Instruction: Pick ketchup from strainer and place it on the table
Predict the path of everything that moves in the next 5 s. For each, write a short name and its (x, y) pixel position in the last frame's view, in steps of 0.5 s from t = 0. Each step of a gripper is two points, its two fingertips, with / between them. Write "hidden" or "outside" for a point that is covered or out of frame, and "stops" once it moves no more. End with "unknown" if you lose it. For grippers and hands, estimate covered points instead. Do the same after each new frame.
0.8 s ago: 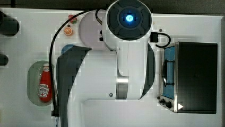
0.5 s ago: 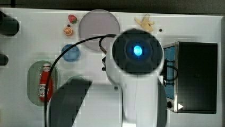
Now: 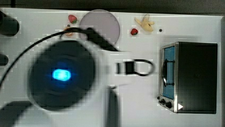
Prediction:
red ketchup bottle: hidden hidden (46, 84) (46, 84) (46, 84) (46, 84) (46, 83) (44, 79) (40, 72) (37, 67) hidden
gripper: (107, 78)/(86, 61) (49, 85)/(28, 79) (26, 91)/(4, 90) (44, 91)/(26, 91) (52, 95)/(36, 94) (50, 92)/(34, 91) (49, 88)/(38, 87) (40, 90)/(28, 88) (28, 88)/(13, 84) (46, 71)/(31, 66) (102, 51)/(91, 43)

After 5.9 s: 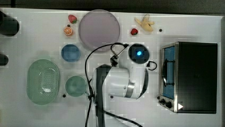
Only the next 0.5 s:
gripper: (124, 75)/(116, 67) (119, 77)/(109, 69)

